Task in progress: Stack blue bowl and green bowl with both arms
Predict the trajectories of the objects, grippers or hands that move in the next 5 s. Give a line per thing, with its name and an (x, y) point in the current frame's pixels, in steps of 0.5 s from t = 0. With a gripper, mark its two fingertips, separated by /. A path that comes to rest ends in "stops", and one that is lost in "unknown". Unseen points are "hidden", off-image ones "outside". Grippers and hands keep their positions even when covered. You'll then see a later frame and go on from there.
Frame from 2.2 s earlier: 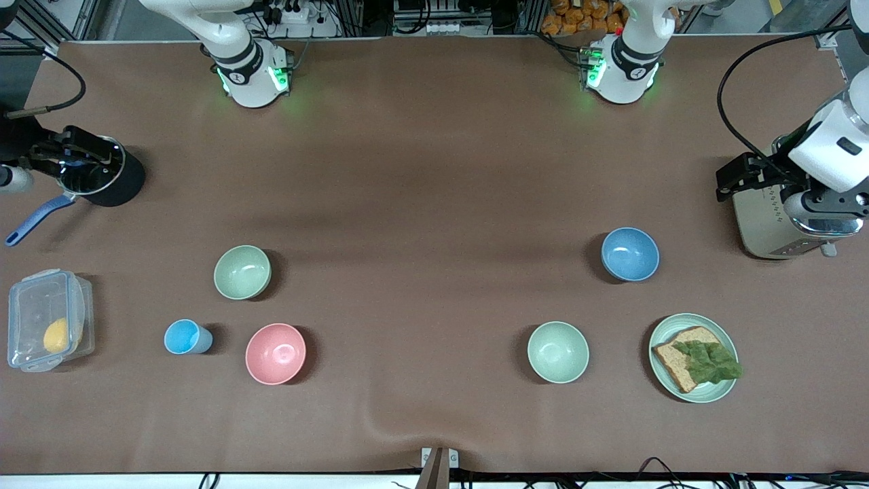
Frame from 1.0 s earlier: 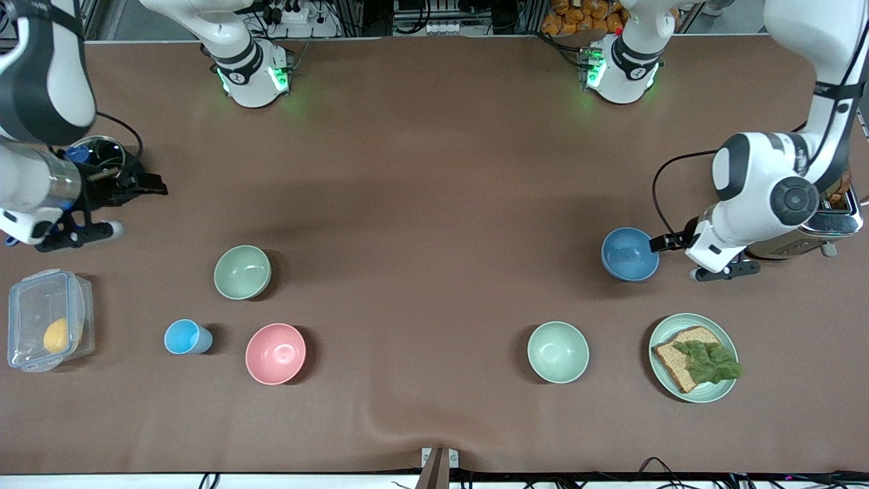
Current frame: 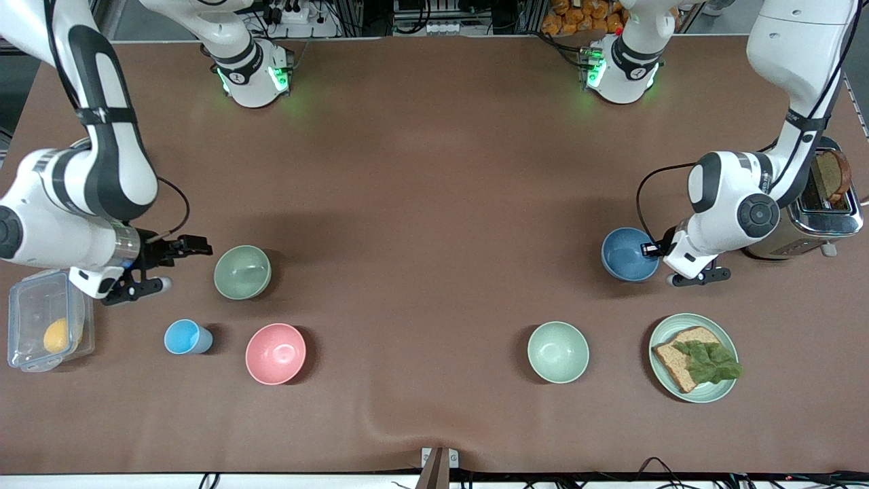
green bowl: (242, 272) (242, 272) (243, 269) (245, 265) (254, 261) (280, 255) (337, 253) (387, 262) (423, 259) stops
blue bowl: (630, 254) (631, 262) (627, 262) (620, 257) (604, 255) (586, 255) (579, 255) (578, 255) (578, 255) (560, 252) (503, 253)
robot's left gripper: (646, 255)/(657, 253) (651, 259)/(653, 258) (660, 259)/(662, 259) (654, 252)/(656, 251) (632, 251)/(634, 251) (609, 250)/(611, 250) (607, 250)/(609, 250) (607, 251)/(609, 250) (607, 250)/(609, 250) (588, 245)/(590, 244) (518, 234)/(520, 233)
robot's right gripper: (174, 262)/(209, 251) (199, 273)/(233, 262) (209, 271)/(240, 262) (222, 267)/(241, 262) (234, 265)/(237, 264) (253, 261)/(256, 260) (320, 245)/(323, 245) (369, 250)/(373, 252) (407, 242)/(415, 246) (391, 236)/(418, 252) (334, 244)/(365, 258)

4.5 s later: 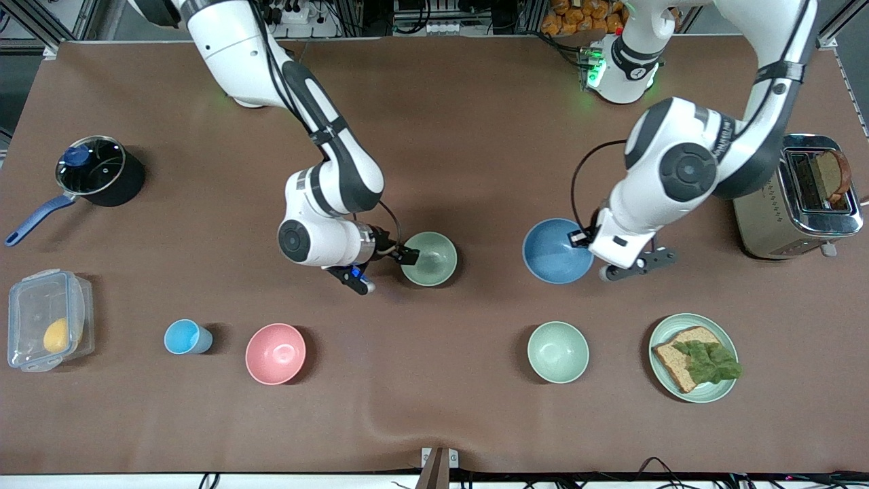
blue bowl: (558, 251) (498, 253) (439, 255) (429, 258) (430, 260) (432, 261) (431, 261) (430, 259) stops
robot's left gripper: (584, 243)/(586, 243) (512, 235)/(514, 234) (461, 244)/(463, 243) (450, 245)/(451, 244) (451, 248)/(453, 247) (453, 250)/(455, 248) (453, 249)/(455, 248) (452, 246)/(453, 245) stops
robot's right gripper: (389, 236)/(416, 252) (329, 245)/(360, 259) (263, 267)/(294, 270) (245, 271)/(276, 270) (262, 267)/(295, 269) (322, 266)/(350, 284) (359, 271)/(380, 297) (376, 272)/(396, 297) stops

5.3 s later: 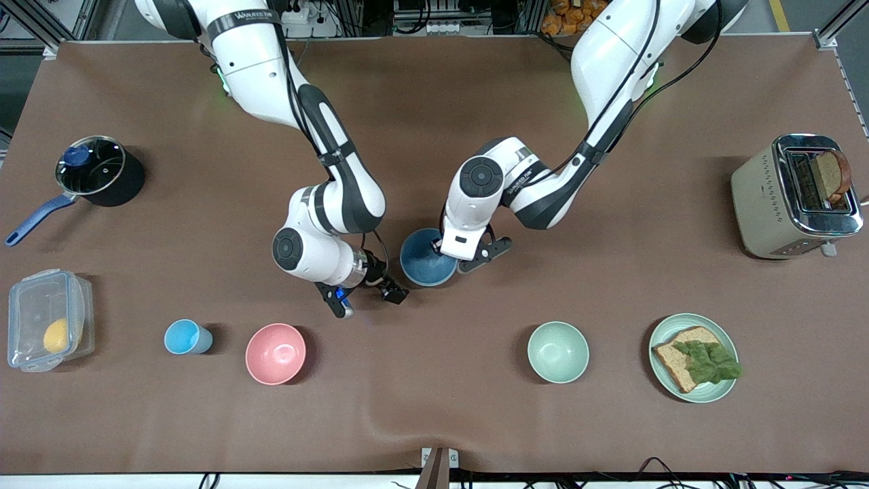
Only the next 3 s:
robot's left gripper: (446, 253)/(462, 244) (482, 281)/(515, 259) (594, 258)/(637, 236) (682, 225)/(734, 213) (731, 191)/(787, 187) (737, 180)/(794, 177) unknown
robot's right gripper: (386, 267)/(406, 293) (384, 268)/(405, 293) (328, 262)/(356, 282) (215, 223)/(254, 233) (154, 202)/(202, 205) (124, 183)/(175, 185) unknown

